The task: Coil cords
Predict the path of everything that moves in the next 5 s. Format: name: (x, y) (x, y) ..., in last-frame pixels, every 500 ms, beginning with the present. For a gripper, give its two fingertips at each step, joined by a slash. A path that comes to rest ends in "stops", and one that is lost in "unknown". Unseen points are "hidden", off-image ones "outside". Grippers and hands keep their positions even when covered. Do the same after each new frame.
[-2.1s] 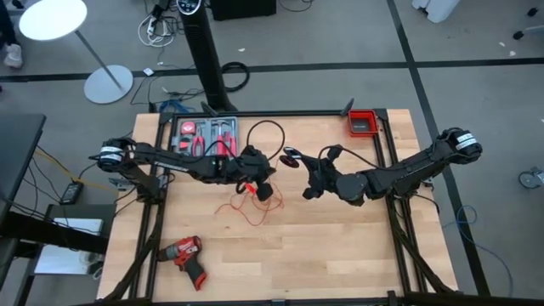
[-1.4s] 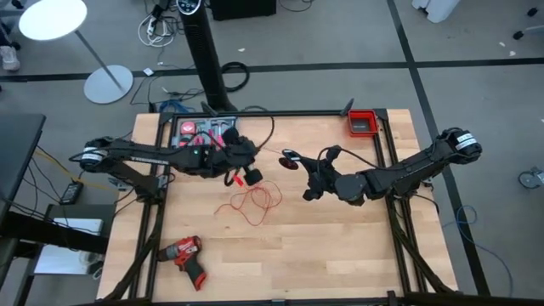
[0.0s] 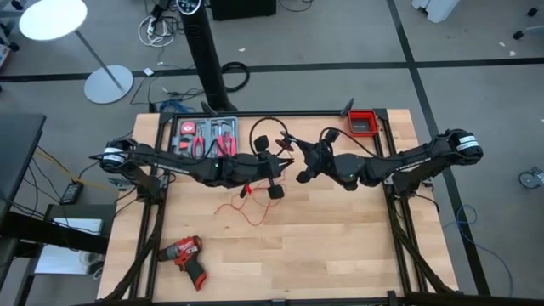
small dark wire spool: (285, 142) (283, 145) (282, 147) (283, 151) (284, 156) (287, 158) (291, 157) (292, 161) (287, 156) stops
robot's left gripper: (294, 161)/(294, 161) (293, 161)/(293, 161) (285, 163)/(285, 163) (279, 158)/(279, 158) (279, 154)/(279, 154) (277, 156)/(278, 160) (274, 165)/(276, 172) (287, 171)/(289, 177) (292, 169)/(294, 175) (293, 170)/(294, 173) (286, 168)/(286, 168)
robot's right gripper: (296, 141)/(296, 141) (293, 144)/(293, 144) (293, 146)/(293, 146) (295, 154)/(295, 154) (294, 156)/(294, 156) (297, 156)/(297, 156) (303, 157)/(303, 157) (304, 160)/(304, 160) (298, 157)/(298, 157) stops

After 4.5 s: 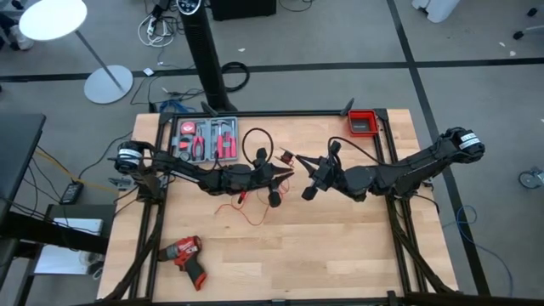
small dark wire spool: (286, 157) (286, 159) (286, 160) (286, 154) (286, 152) (287, 151) (287, 146) stops
robot's left gripper: (293, 170)/(294, 173) (286, 168)/(286, 168) (272, 150)/(272, 150) (273, 158)/(273, 158) (283, 161)/(283, 161) (284, 159)/(286, 164) (285, 160)/(288, 166) (290, 163)/(293, 169) (291, 166)/(293, 172) (289, 168)/(290, 173) (286, 170)/(288, 175)
robot's right gripper: (297, 156)/(297, 156) (298, 158)/(298, 158) (297, 161)/(297, 161) (296, 151)/(296, 151) (295, 149)/(295, 149) (295, 148)/(295, 148) (296, 141)/(296, 141) stops

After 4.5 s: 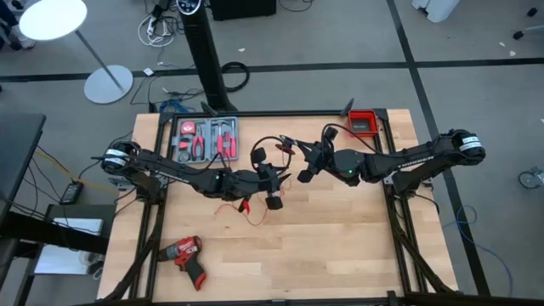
robot's left gripper: (289, 168)/(290, 173) (286, 170)/(288, 175) (285, 173)/(285, 173) (291, 169)/(291, 169) (294, 171)/(294, 171) (293, 168)/(293, 168) (295, 174)/(295, 174) (293, 168)/(294, 169) (289, 169)/(291, 175) (290, 167)/(292, 173) (300, 170)/(300, 176)

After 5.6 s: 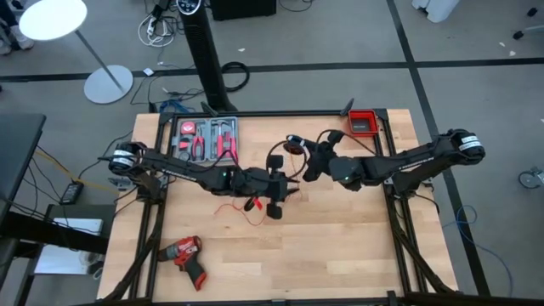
small dark wire spool: (294, 144) (297, 143) (299, 142) (300, 155) (296, 166) (291, 169) (287, 168) (288, 165) (292, 162) (297, 159) (297, 159)
robot's left gripper: (299, 181)/(299, 188) (296, 173)/(297, 179) (295, 176)/(296, 182) (286, 168)/(287, 174) (286, 168)/(287, 175) (289, 166)/(290, 172) (291, 163)/(292, 170) (284, 165)/(285, 172) (285, 171)/(286, 178) (289, 167)/(292, 173) (295, 164)/(298, 170)
robot's right gripper: (305, 140)/(305, 140) (304, 140)/(304, 140) (308, 137)/(308, 137) (311, 153)/(311, 153) (304, 162)/(304, 162) (300, 164)/(300, 164) (292, 166)/(292, 166) (302, 161)/(302, 161) (309, 159)/(309, 159) (307, 154)/(307, 154) (306, 154)/(306, 154)

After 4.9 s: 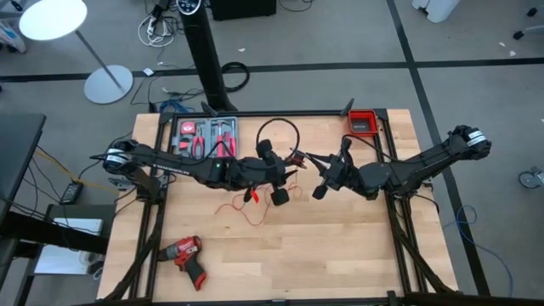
small dark wire spool: (297, 159) (297, 159) (297, 158) (297, 159) (298, 159) (299, 156) (301, 165) (305, 180) (310, 189) stops
robot's left gripper: (295, 164)/(297, 170) (295, 164)/(297, 169) (290, 166)/(290, 166) (282, 154)/(282, 154) (285, 156)/(285, 156) (291, 156)/(291, 156) (289, 156)/(289, 157) (288, 159)/(290, 164) (285, 178)/(286, 183) (284, 183)/(285, 187) (281, 186)/(282, 191)
robot's right gripper: (306, 154)/(306, 154) (305, 154)/(305, 154) (306, 154)/(306, 154) (307, 158)/(307, 158) (305, 147)/(305, 147) (300, 142)/(300, 142) (300, 146)/(300, 146) (303, 148)/(303, 148) (318, 177)/(318, 175) (318, 188)/(319, 186) (316, 191)/(317, 189)

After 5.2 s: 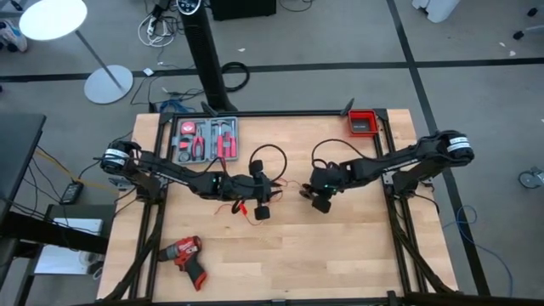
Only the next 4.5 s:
small dark wire spool: (308, 191) (306, 187) (302, 177) (297, 166) (296, 166) (297, 168) (303, 169) (309, 166) (301, 157) (290, 143)
robot's left gripper: (281, 186)/(282, 191) (281, 185)/(282, 190) (281, 170)/(282, 175) (278, 169)/(279, 176) (278, 168)/(280, 176) (274, 167)/(274, 167) (267, 161)/(267, 161) (273, 157)/(273, 157) (286, 152)/(286, 152) (293, 154)/(293, 154)
robot's right gripper: (315, 193)/(316, 190) (314, 185)/(314, 185) (302, 166)/(302, 166) (301, 159)/(301, 159) (300, 158)/(300, 158) (300, 164)/(300, 164) (309, 164)/(309, 164) (315, 161)/(315, 161) (308, 156)/(308, 156) (294, 140)/(294, 140)

